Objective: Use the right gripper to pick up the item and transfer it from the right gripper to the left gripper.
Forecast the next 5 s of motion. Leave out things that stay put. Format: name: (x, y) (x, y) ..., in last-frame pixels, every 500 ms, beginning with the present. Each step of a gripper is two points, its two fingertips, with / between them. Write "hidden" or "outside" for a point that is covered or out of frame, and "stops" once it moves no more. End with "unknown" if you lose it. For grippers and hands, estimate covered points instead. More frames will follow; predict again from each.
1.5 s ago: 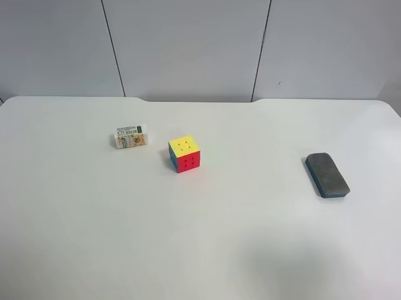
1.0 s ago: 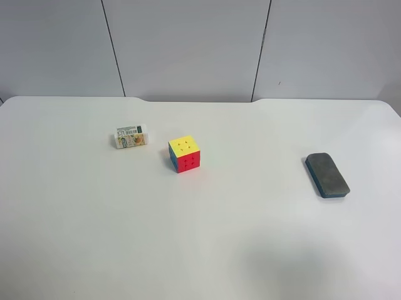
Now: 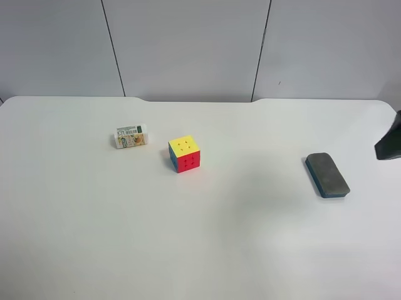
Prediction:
gray and blue board eraser: (328, 176) (328, 176) (328, 176) (328, 176) (327, 176) (327, 173) (329, 154) (304, 139) (256, 152) (216, 171) (204, 160)
right gripper: (377, 156)/(400, 153) (353, 169)/(386, 164) (330, 181)/(371, 175) (310, 192)/(358, 185) (308, 194)/(350, 185) (316, 188)/(342, 181) (317, 169)/(344, 162) (295, 156)/(322, 148) (252, 174)/(277, 163) (217, 196)/(241, 182) (209, 191)/(231, 176)

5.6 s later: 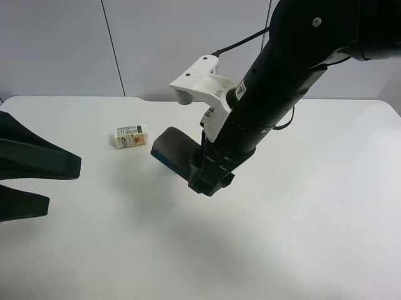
gray and blue board eraser: (189, 159) (170, 162) (155, 163) (147, 164) (137, 166) (123, 168) (110, 169) (106, 171) (112, 159) (114, 154) (116, 151)
left gripper: (80, 167)/(48, 207) (91, 157)/(63, 201) (101, 146)/(76, 194) (109, 135)/(88, 189) (113, 133)/(94, 187) (109, 145)/(88, 188) (105, 156)/(82, 189) (106, 146)/(79, 175) (102, 154)/(92, 173) (104, 151)/(96, 168) (104, 148)/(97, 166)
right gripper: (195, 190)/(216, 175) (177, 194)/(197, 179) (164, 196)/(183, 180) (159, 198)/(177, 181) (151, 199)/(168, 182) (139, 200)/(156, 182) (127, 201)/(145, 182) (124, 199)/(142, 181) (122, 193)/(141, 175) (116, 196)/(150, 172) (138, 194)/(168, 136)

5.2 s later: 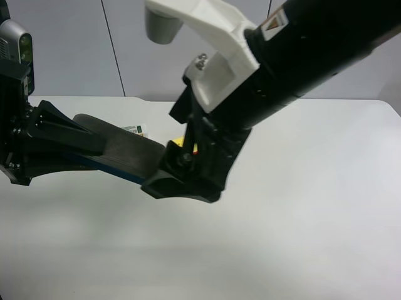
gray and blue board eraser: (117, 150) (117, 150) (117, 150) (116, 151) (116, 152) (116, 152) (116, 149) (114, 150) (116, 160) (118, 172) (113, 174)
left gripper: (105, 146)/(97, 164) (105, 147)/(97, 165) (105, 147)/(97, 165) (105, 148)/(97, 165) (105, 149)/(97, 167) (105, 149)/(97, 167) (105, 148)/(97, 163) (106, 150)/(98, 162) (111, 161)/(102, 170) (115, 172)/(107, 180) (112, 173)/(101, 179)
right gripper: (148, 193)/(177, 118) outside outside outside (395, 289)/(400, 275) outside outside outside outside outside outside

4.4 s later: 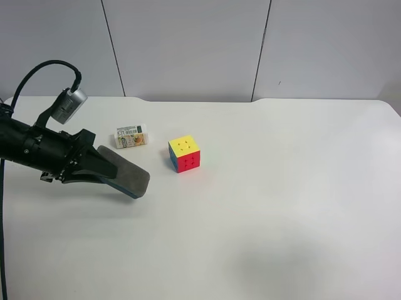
gray and blue board eraser: (118, 172) (113, 173) (114, 184) (114, 188) stops
left gripper: (116, 172)/(107, 180) (112, 174)/(103, 179) (114, 171)/(85, 178) (96, 155)/(56, 157) (52, 135)/(17, 135) outside outside outside outside outside outside

